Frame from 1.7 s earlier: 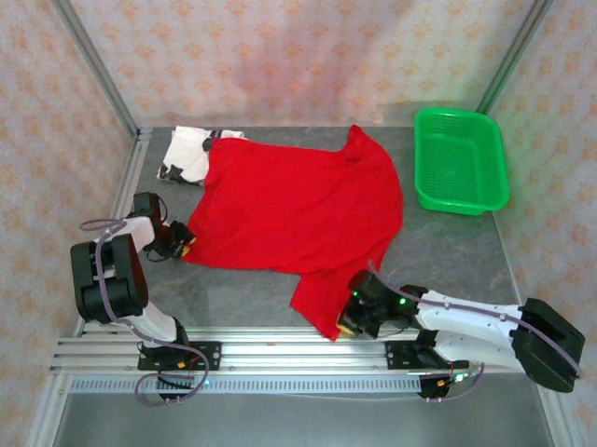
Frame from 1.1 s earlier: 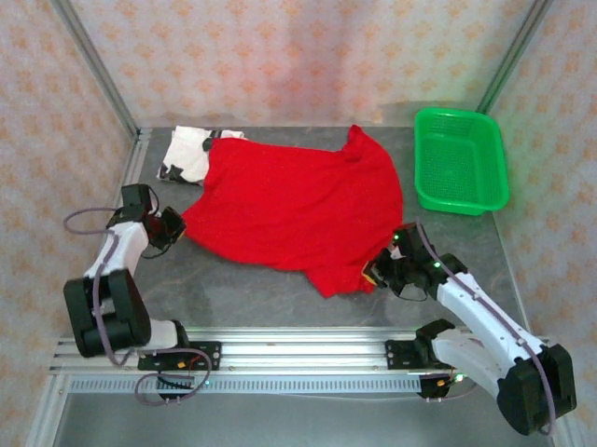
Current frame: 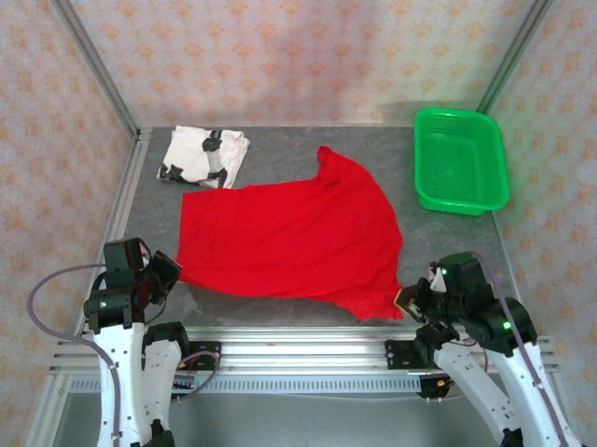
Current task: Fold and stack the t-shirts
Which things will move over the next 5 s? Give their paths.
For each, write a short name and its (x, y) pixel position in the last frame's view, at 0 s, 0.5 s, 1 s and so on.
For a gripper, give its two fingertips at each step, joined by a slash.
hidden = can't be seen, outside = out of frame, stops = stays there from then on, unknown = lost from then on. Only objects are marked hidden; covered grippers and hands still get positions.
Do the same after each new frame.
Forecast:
red t-shirt: (299, 238) (294, 228) stops
robot's left gripper: (176, 269)/(176, 269) (170, 248)/(170, 248) (173, 237)/(173, 237) (179, 239)/(179, 239) (166, 216)/(183, 196) (173, 258)/(189, 239) (182, 271)/(194, 256) (185, 246)/(191, 238) (186, 227)/(186, 227) (172, 212)/(180, 197) (185, 253)/(189, 245)
robot's right gripper: (396, 300)/(396, 300) (385, 240)/(385, 240) (383, 220)/(383, 220) (379, 219)/(380, 219) (372, 185)/(388, 200) (382, 256)/(397, 270) (377, 261)/(390, 274) (377, 260)/(390, 273) (377, 260)/(390, 272) (379, 260)/(392, 274) (376, 268)/(389, 282)

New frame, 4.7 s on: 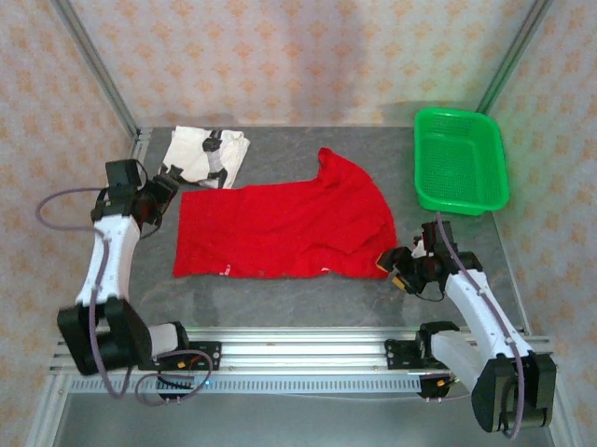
red t-shirt: (294, 226) (294, 226) (294, 225) (292, 234) (290, 240) stops
robot's left gripper: (163, 207)/(173, 189) (193, 251)/(195, 247) (191, 262)/(193, 260) (187, 276)/(192, 269) (179, 242)/(195, 222) (198, 238)/(221, 225) (193, 239)/(217, 227) (189, 244)/(214, 232) (186, 256)/(210, 244) (181, 266)/(206, 253) (179, 271)/(203, 258)
robot's right gripper: (380, 265)/(393, 279) (373, 266)/(385, 278) (397, 261)/(397, 261) (401, 271)/(408, 277) (372, 255)/(385, 266) (349, 258)/(360, 268) (350, 263)/(356, 269) (347, 242)/(347, 242) (335, 229)/(335, 229) (322, 221)/(323, 222) (308, 223)/(313, 225)

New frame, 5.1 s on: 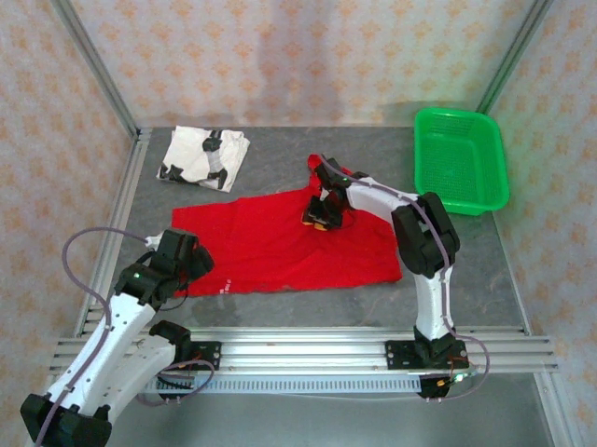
red t-shirt: (290, 240) (290, 240) (290, 240) (292, 242) (296, 247) stops
robot's left gripper: (179, 272)/(203, 259) (183, 274)/(207, 260) (192, 272)/(213, 258) (194, 276)/(204, 268) (195, 281)/(206, 272) (176, 218)/(199, 198) (179, 209)/(199, 195) (179, 219)/(199, 205) (174, 227)/(193, 213) (171, 228)/(189, 215) (168, 232)/(186, 219)
robot's right gripper: (306, 223)/(315, 226) (343, 193)/(365, 205) (372, 255)/(385, 267) (379, 263)/(383, 267) (395, 284)/(398, 287) (373, 202)/(389, 216) (328, 148)/(344, 152) (319, 155)/(335, 159) (315, 162)/(330, 165) (324, 162)/(330, 163) (333, 152)/(333, 152)

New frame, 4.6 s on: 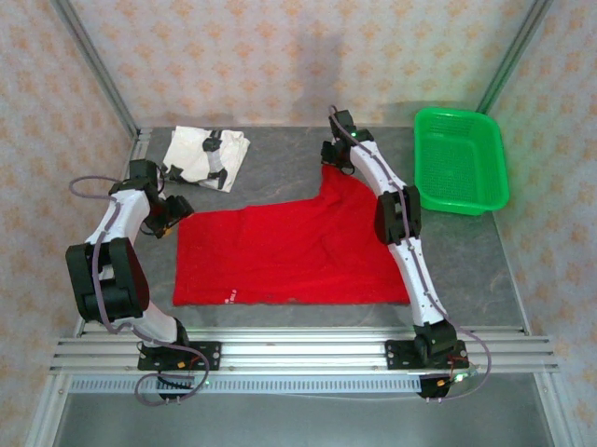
robot's left gripper: (171, 228)/(188, 215) (168, 231)/(185, 218) (171, 239)/(187, 226) stops
robot's right gripper: (327, 161)/(330, 162) (335, 147)/(335, 147) (347, 159)/(347, 159) (355, 169)/(355, 169) (356, 174)/(360, 176) (354, 168)/(360, 175) (351, 165)/(355, 173) (358, 170)/(362, 181) (353, 159)/(354, 172) (351, 168)/(352, 181) (350, 165)/(351, 177)

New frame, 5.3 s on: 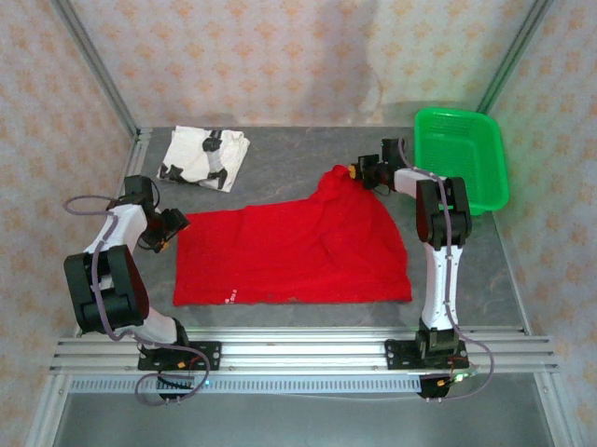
red t-shirt: (299, 249) (299, 249) (299, 249) (299, 249) (299, 249) (299, 248) (297, 245) (296, 246) (293, 254) (296, 261) (299, 265)
robot's left gripper: (167, 242)/(184, 227) (164, 244)/(180, 228) (168, 224)/(178, 209) (176, 220)/(185, 209) (177, 219)/(180, 216) (183, 212)/(183, 212) (173, 205)/(173, 205) (171, 205)/(171, 205) (163, 215)/(163, 215) (163, 232)/(163, 232) (161, 249)/(161, 249)
robot's right gripper: (350, 170)/(350, 171) (349, 172)/(349, 172) (350, 174)/(350, 174) (349, 174)/(349, 174) (349, 174)/(349, 174) (350, 167)/(350, 167) (365, 158)/(365, 158) (381, 172)/(381, 172) (391, 202)/(391, 202) (390, 229)/(390, 229) (391, 244)/(391, 244)

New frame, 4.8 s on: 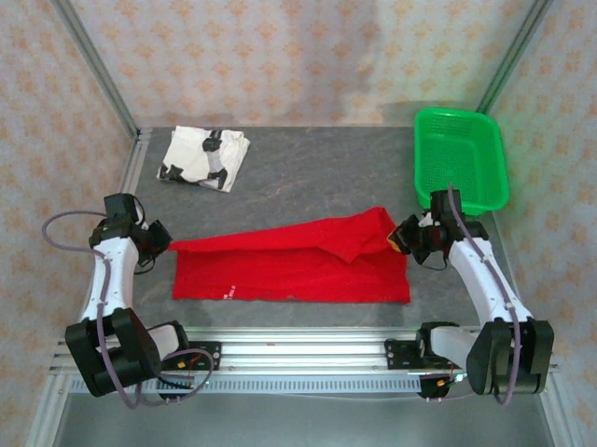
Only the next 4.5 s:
robot's left gripper: (163, 245)/(163, 245) (161, 253)/(161, 253) (160, 262)/(160, 262) (153, 274)/(165, 264) (164, 222)/(183, 206) (274, 239)/(295, 239) (332, 281)/(344, 278) (338, 285)/(347, 279) (342, 279)/(350, 274) (345, 279)/(350, 275)
robot's right gripper: (390, 241)/(391, 241) (390, 250)/(390, 250) (390, 263)/(390, 263) (388, 283)/(389, 284) (389, 261)/(402, 277) (365, 266)/(385, 277) (375, 240)/(399, 258) (365, 239)/(385, 259) (361, 239)/(380, 258) (360, 240)/(379, 259)

